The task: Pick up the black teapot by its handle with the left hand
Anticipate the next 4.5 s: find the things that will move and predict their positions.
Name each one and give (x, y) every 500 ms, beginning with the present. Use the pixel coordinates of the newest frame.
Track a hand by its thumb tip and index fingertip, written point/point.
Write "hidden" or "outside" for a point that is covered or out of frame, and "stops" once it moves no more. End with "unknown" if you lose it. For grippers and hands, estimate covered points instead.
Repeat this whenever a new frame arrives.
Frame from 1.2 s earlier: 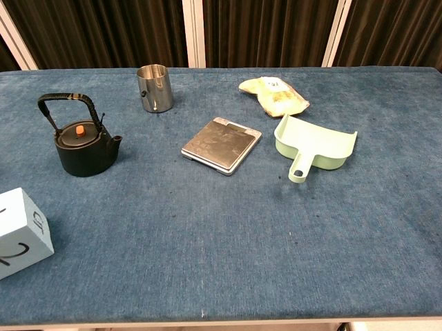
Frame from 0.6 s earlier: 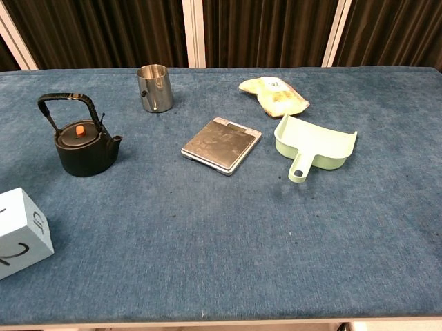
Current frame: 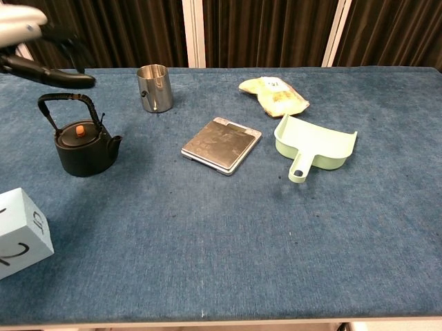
black teapot: (84, 141) (84, 141) (84, 141) (84, 142) (85, 142) (86, 142) (61, 118) (42, 104) (33, 109) (30, 113)
left robot hand: (94, 82)/(82, 71) (115, 103)/(93, 110) (116, 105)/(77, 117) (120, 111)/(76, 121) (121, 110)/(70, 123) (119, 100)/(66, 121) (98, 77)/(42, 86) (71, 68)/(27, 73) (58, 74)/(22, 79) (58, 81)/(23, 83)

